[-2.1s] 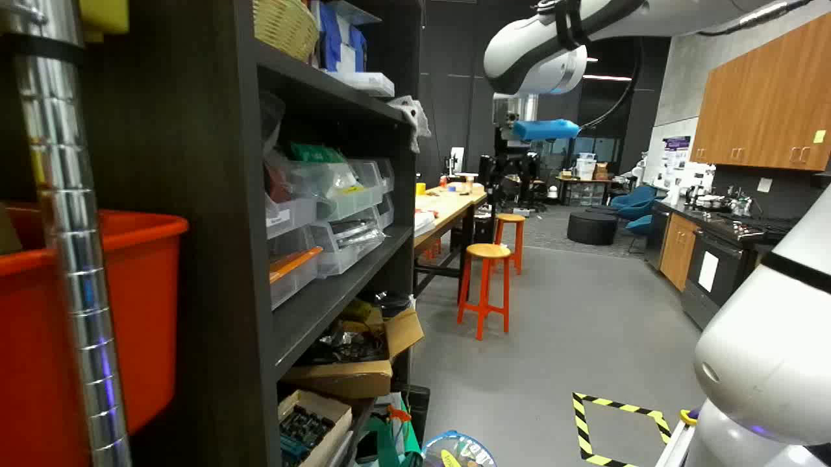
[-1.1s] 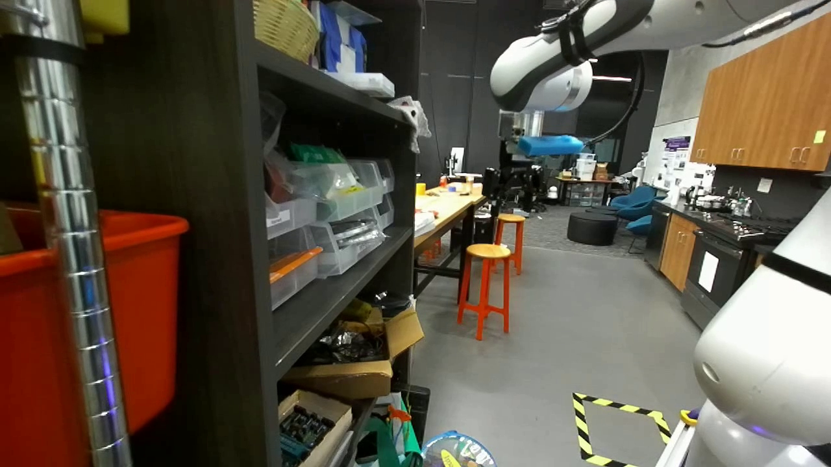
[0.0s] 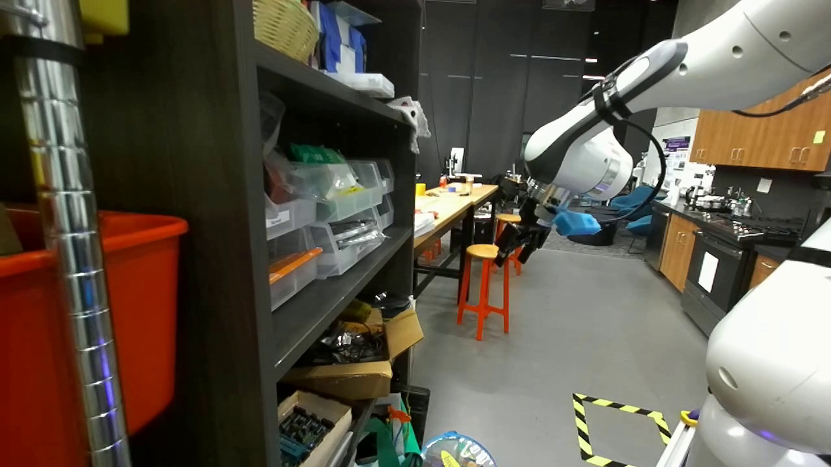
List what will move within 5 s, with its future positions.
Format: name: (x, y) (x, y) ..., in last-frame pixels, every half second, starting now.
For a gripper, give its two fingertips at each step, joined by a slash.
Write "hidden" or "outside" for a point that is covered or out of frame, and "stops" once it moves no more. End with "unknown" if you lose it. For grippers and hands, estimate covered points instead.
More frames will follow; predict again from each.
gripper: (518, 264)/(497, 267) (524, 283)/(503, 284) (530, 305)/(517, 307) (504, 309)/(503, 307) (489, 297)/(499, 294) (481, 293)/(492, 286) (447, 250)/(464, 232) (436, 215)/(465, 190) (434, 220)/(462, 192) (433, 250)/(448, 213) (429, 255)/(438, 211)

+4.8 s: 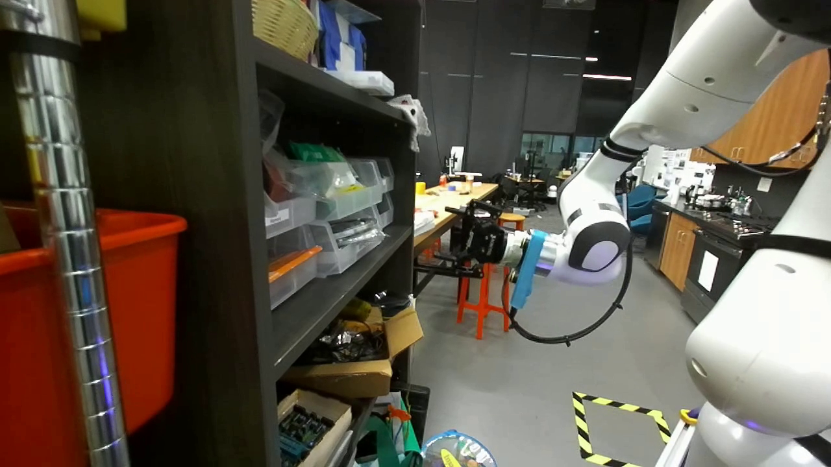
gripper: (431, 254)/(441, 212) (429, 254)/(437, 210) (432, 251)/(437, 208) (434, 224)/(435, 180) (434, 175)/(439, 126) (440, 143)/(449, 89) (443, 149)/(447, 98) (439, 131)/(438, 80) (416, 108)/(416, 54) (412, 116)/(410, 64) (404, 95)/(405, 52)

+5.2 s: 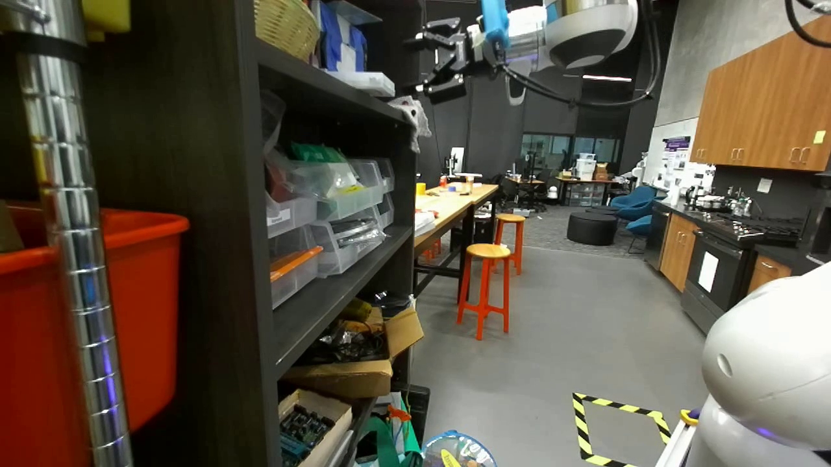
clear plastic case with label: (358, 83) (358, 83) (357, 83) (357, 83) (357, 83) (357, 83) (357, 83) (357, 83) (355, 78) (352, 73) (351, 67)
gripper: (398, 92)/(399, 53) (381, 113)/(380, 80) (383, 104)/(383, 71) (385, 98)/(385, 63) (384, 116)/(381, 81) (382, 114)/(379, 77) (380, 110)/(377, 70) (373, 108)/(369, 65) (377, 106)/(372, 66) (372, 95)/(370, 78) (373, 88)/(372, 74)

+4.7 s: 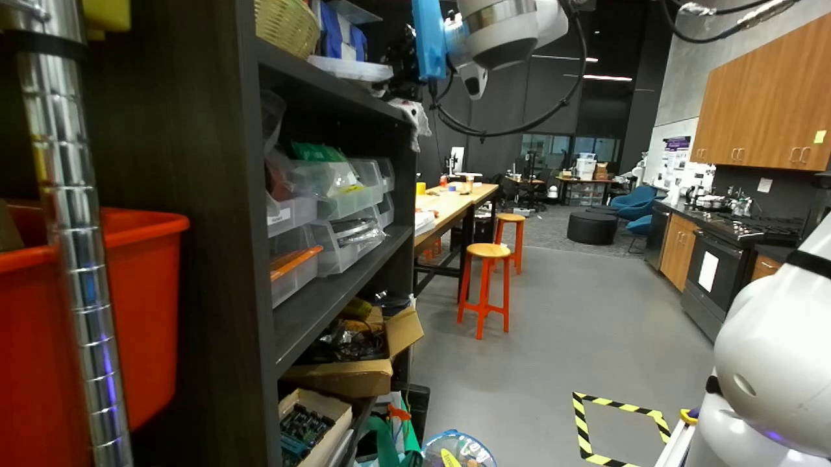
clear plastic case with label: (351, 70) (352, 65) (365, 48) (387, 25) (404, 8) hidden hidden (387, 1) hidden hidden hidden
gripper: (373, 89)/(371, 75) (373, 86)/(372, 73) (384, 67)/(385, 54) (416, 48)/(418, 35) (435, 11)/outside outside outside (417, 7)/outside outside outside outside

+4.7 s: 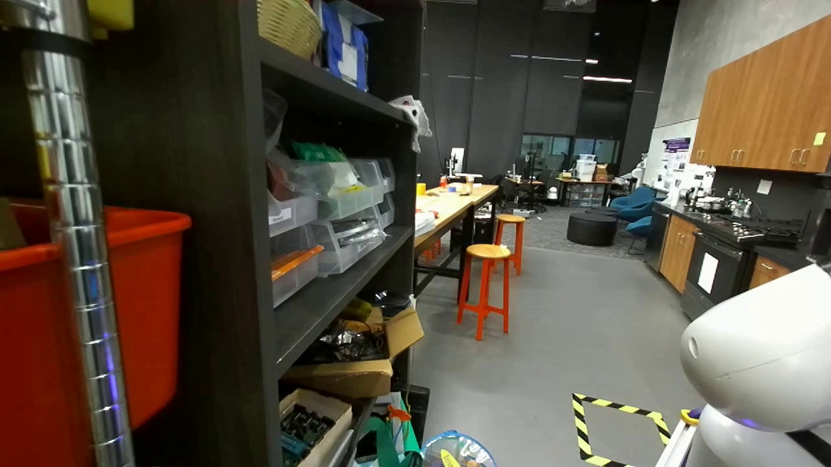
gripper: outside outside outside outside outside outside outside outside outside outside (420, 8)/(421, 6)

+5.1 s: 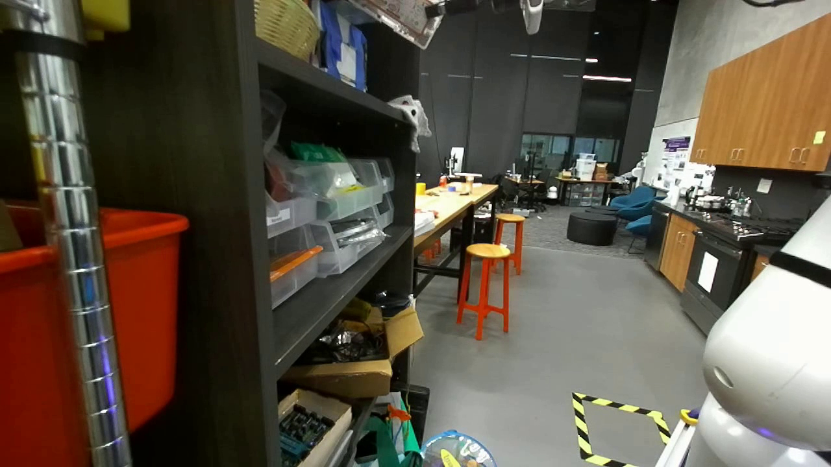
clear plastic case with label: (396, 9) (405, 24) (417, 58) (423, 86) (419, 105) (415, 124) (408, 133) (400, 138) (396, 140) (388, 138) (380, 136)
gripper: (424, 16)/(425, 14) (434, 35)/(433, 34) (444, 57)/(442, 58) (455, 86)/(452, 89) (455, 102)/(452, 106) (442, 115)/(439, 121) (430, 126)/(427, 133) (423, 126)/(419, 133) (418, 129)/(415, 135) (410, 126)/(406, 133) (404, 124)/(401, 129)

